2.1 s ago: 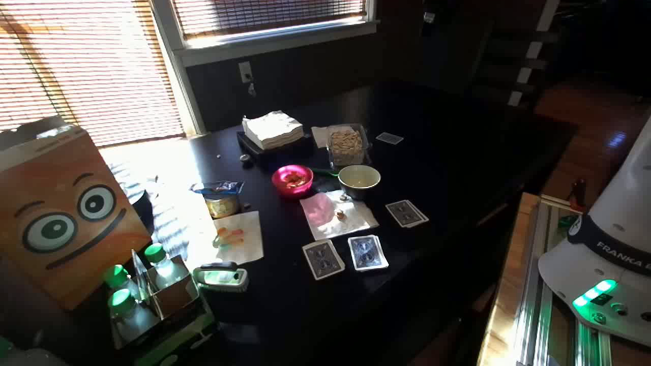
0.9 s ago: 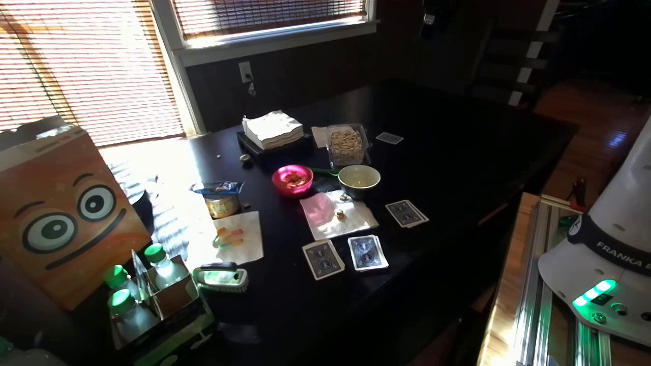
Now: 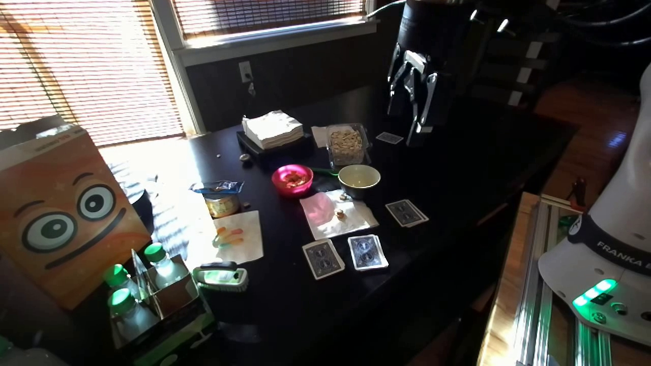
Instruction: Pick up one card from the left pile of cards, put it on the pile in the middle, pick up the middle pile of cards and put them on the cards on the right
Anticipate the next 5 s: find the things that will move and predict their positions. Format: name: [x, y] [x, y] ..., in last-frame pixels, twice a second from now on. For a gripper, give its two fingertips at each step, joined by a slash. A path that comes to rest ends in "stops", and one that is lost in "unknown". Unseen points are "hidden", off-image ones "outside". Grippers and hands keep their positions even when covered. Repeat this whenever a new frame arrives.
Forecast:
gripper: [394, 113]/[412, 141] [352, 162]/[385, 194] [343, 172]/[378, 202] [342, 193]/[375, 226] [308, 215]/[341, 247] [308, 217]/[329, 250] [319, 226]/[325, 264] [323, 227]/[327, 265] [328, 235]/[313, 270] [329, 238]/[305, 267] [334, 247]/[304, 271]

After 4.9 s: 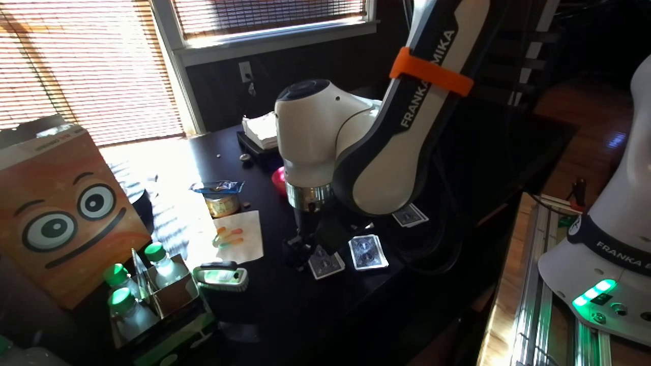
gripper: [334, 247]/[304, 271] [336, 247]/[303, 266] [339, 247]/[306, 265] [335, 251]/[306, 266] [326, 252]/[304, 263] [316, 254]/[308, 258] [326, 249]/[302, 261] [333, 246]/[300, 262] [327, 249]/[302, 262] stops

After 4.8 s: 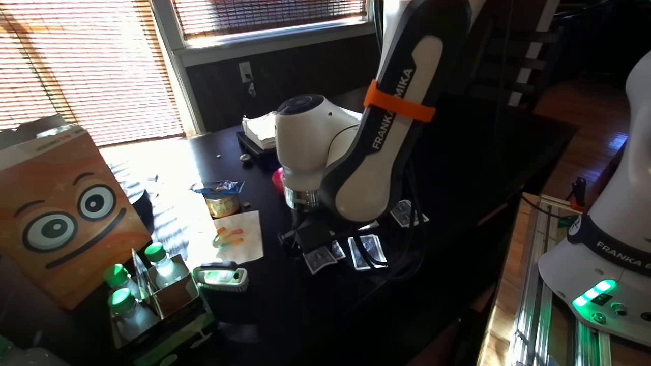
blue-backed playing card: [325, 250] [324, 250] [323, 249] [325, 247] [329, 246] [333, 244] [344, 240] [358, 241] [366, 245] stops
gripper: [326, 249]/[303, 261] [325, 248]/[302, 259] [323, 246]/[304, 255] [325, 243]/[306, 252] [331, 238]/[313, 247] [337, 239]/[318, 249] [347, 235]/[328, 244] [363, 234]/[342, 244] [372, 242]/[351, 251] [376, 244]/[351, 251] [382, 242]/[349, 249]

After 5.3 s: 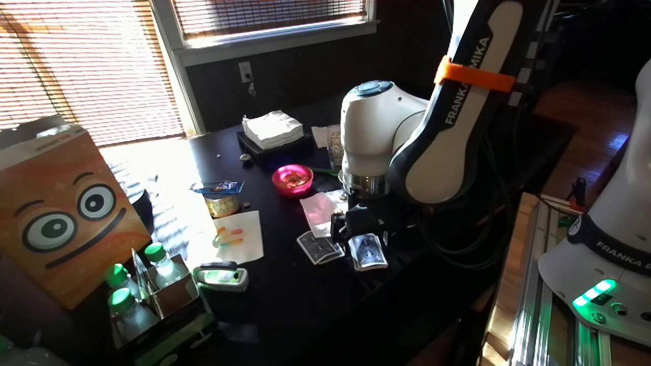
blue-backed playing card: [366, 249] [366, 250] [366, 250] [365, 250] [364, 249] [364, 250] [364, 249] [364, 248] [365, 245] [371, 239] [377, 233]
pile of playing cards: [367, 252] [367, 252] [366, 253] [365, 252] [364, 251] [364, 252] [364, 251] [364, 250] [365, 247] [371, 241] [377, 235]
gripper: [383, 242]/[346, 250] [385, 245]/[348, 253] [381, 250]/[348, 256] [377, 251]/[349, 255] [372, 251]/[349, 254] [375, 250]/[348, 255] [373, 250]/[349, 254] [371, 250]/[350, 254] [372, 248]/[351, 251] [377, 241]/[357, 245] [382, 233]/[363, 237]

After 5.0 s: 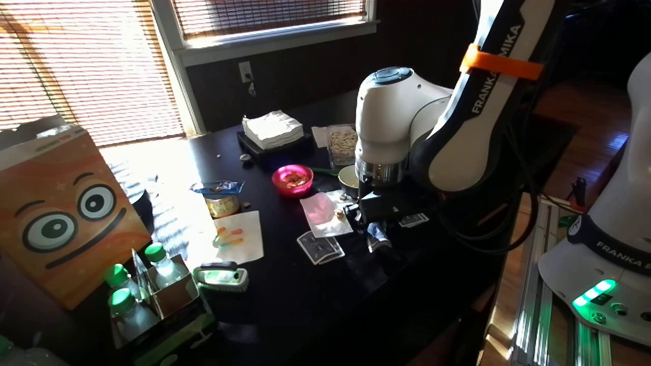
blue-backed playing card: [377, 233] [377, 233] [378, 230] [378, 227] [382, 221] [387, 217] [393, 213] [398, 211] [402, 210] [405, 209] [408, 209]
pile of playing cards: [377, 235] [377, 235] [378, 232] [378, 229] [382, 223] [387, 219] [393, 215] [398, 213] [402, 211] [405, 210] [408, 210]
gripper: [382, 233]/[363, 237] [381, 233]/[363, 237] [381, 233]/[364, 237] [384, 229]/[365, 232] [388, 222]/[369, 226] [395, 218]/[374, 222] [400, 215]/[379, 220] [405, 211]/[383, 216] [409, 207]/[387, 212] [412, 204]/[391, 211] [413, 205]/[393, 212]

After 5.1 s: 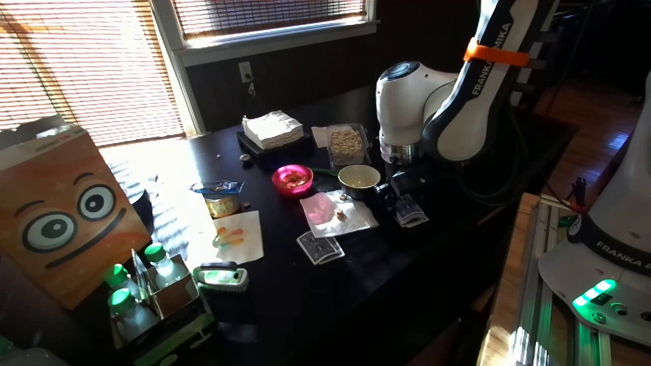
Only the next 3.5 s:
gripper: [414, 205]/[393, 213] [416, 206]/[395, 215] [420, 203]/[390, 215] [420, 203]/[389, 215] [417, 204]/[387, 216] [413, 192]/[383, 206] [412, 178]/[381, 195] [416, 166]/[384, 185]

